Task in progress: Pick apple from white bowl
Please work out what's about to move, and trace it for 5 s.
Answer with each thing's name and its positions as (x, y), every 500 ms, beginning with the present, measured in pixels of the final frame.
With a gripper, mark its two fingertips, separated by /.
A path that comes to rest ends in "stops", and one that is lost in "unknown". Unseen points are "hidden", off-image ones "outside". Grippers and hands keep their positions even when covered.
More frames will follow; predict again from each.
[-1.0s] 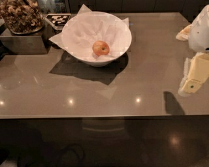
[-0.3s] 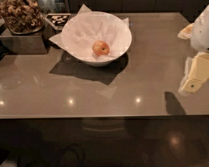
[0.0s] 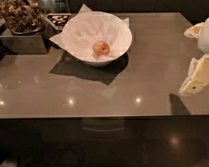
gripper with yellow fingers: (183, 93)/(185, 34) (173, 76)/(193, 24) (167, 66)/(195, 18) (162, 63)/(191, 15) (145, 58)/(171, 16) (132, 55)/(156, 17) (130, 55)/(153, 18) (126, 52)/(145, 22) (126, 48)/(137, 30) (118, 49)/(129, 31) (104, 47)/(114, 30)

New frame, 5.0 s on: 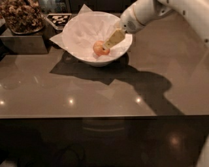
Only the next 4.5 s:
red-yellow apple: (101, 49) (101, 49) (101, 49) (101, 49) (101, 49) (101, 49) (102, 47) (105, 46) (111, 42) (116, 40)
gripper with yellow fingers: (104, 47)/(114, 30) (100, 46)/(108, 30) (98, 49)/(106, 33) (96, 52)/(105, 37) (95, 53)/(104, 39) (94, 53)/(103, 41) (96, 52)/(103, 43) (99, 51)/(106, 42) (104, 48)/(112, 38) (109, 46)/(116, 36)

